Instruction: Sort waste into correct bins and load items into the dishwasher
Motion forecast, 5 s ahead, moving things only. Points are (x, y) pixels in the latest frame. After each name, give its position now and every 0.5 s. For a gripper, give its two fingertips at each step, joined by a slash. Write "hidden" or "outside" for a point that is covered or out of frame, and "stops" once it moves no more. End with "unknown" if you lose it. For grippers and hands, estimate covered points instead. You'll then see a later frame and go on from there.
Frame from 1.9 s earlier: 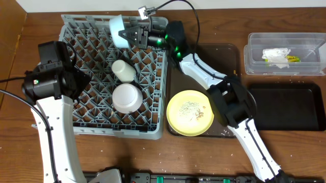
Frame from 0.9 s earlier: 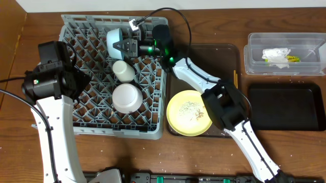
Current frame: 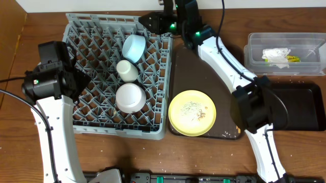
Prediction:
right gripper: (139, 20)/(143, 26) (109, 43)/(115, 52) (126, 44)/(132, 56) (129, 44)/(134, 52) (127, 45)/(133, 53) (128, 49)/(136, 61) (158, 58)/(170, 66) (195, 68)/(213, 70) (223, 78)/(243, 77) (228, 89)/(243, 88) (230, 89)/(242, 89)

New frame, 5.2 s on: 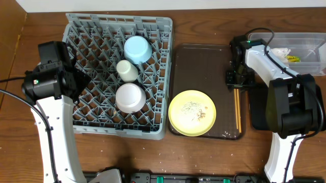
wooden chopstick: (236, 101) (234, 101) (234, 101) (233, 101) (228, 94) (207, 65) (167, 54) (161, 63) (165, 71) stops
right gripper: (231, 89)/(241, 89) (232, 86)/(239, 86) (231, 86)/(238, 86) (229, 88)/(235, 88) (227, 83)/(230, 83) (207, 54)/(209, 55) (167, 44)/(169, 46) (163, 49)/(166, 53) (180, 57)/(184, 63) (204, 73)/(211, 77) (229, 90)/(238, 90)

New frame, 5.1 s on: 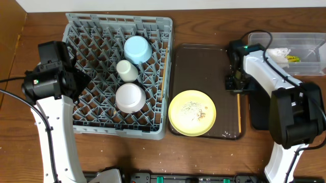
wooden chopstick: (239, 104) (239, 104) (235, 103) (201, 50) (181, 53) (161, 59) stops
yellow plate: (192, 113) (192, 113) (192, 113) (192, 113) (192, 113) (192, 113) (192, 113) (192, 113) (192, 113) (198, 109) (209, 102)
rice and food scraps: (194, 111) (194, 111) (194, 111) (194, 111) (194, 111) (194, 111) (194, 111) (194, 111) (194, 111) (200, 107) (210, 101)
right gripper: (234, 93)/(243, 93) (234, 97)/(242, 97) (233, 97)/(236, 97) (201, 46)/(202, 48) (177, 46)/(181, 50) (154, 50)/(161, 54) (185, 63)/(198, 66) (203, 83)/(215, 82) (206, 96)/(213, 94) (212, 92)/(218, 91) (221, 81)/(228, 81)

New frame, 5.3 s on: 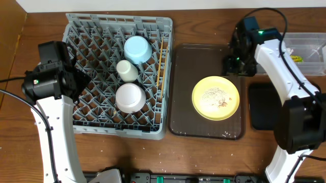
yellow plate: (215, 98) (215, 98) (215, 98) (215, 98) (215, 98) (215, 98) (215, 95) (216, 92) (217, 87) (217, 80) (221, 70)
rice and food scraps: (216, 98) (216, 98) (216, 98) hidden hidden hidden hidden hidden hidden (222, 80) (225, 72)
right gripper: (226, 75)/(234, 75) (187, 81)/(194, 82) (179, 94)/(188, 92) (186, 113)/(199, 108) (191, 107)/(199, 105) (193, 104)/(199, 104) (194, 104)/(199, 103) (196, 102)/(199, 101) (196, 96)/(199, 95) (196, 88)/(199, 87) (199, 80)/(202, 79)

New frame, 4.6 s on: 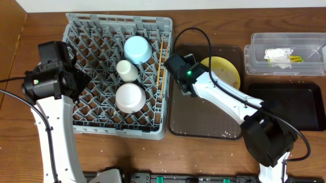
yellow plate: (218, 78) (221, 68) (221, 60) (238, 65) (260, 73) (280, 82) (292, 91) (290, 92) (287, 91) (288, 92) (290, 91)
rice and food scraps: (222, 80) (226, 70) (225, 62) hidden hidden hidden (291, 99) (293, 105) (290, 105) (291, 108) (292, 110)
right gripper: (196, 87)/(199, 86) (199, 78)/(202, 77) (199, 69)/(202, 68) (215, 68)/(218, 67) (235, 68)/(238, 67) (260, 69)/(263, 68) (284, 70)/(287, 69) (287, 69)/(291, 68) (284, 68)/(288, 68) (288, 67)/(291, 68) (292, 66)/(295, 67)

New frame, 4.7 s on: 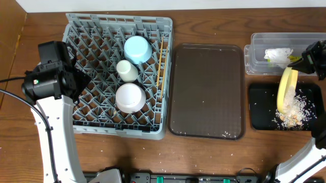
yellow plate: (288, 91) (291, 90) (290, 87) (291, 87) (293, 91) (300, 92) (302, 90) (282, 71) (248, 45) (185, 24) (158, 37)
right gripper: (288, 66)/(291, 67) (294, 66)/(297, 68) (295, 64)/(297, 66) (298, 65)/(300, 66) (304, 69)/(306, 71) (315, 71)/(317, 73) (320, 71)/(321, 73) (295, 54)/(297, 56) (254, 32)/(256, 34) (183, 17)/(185, 19) (152, 33)/(154, 34)

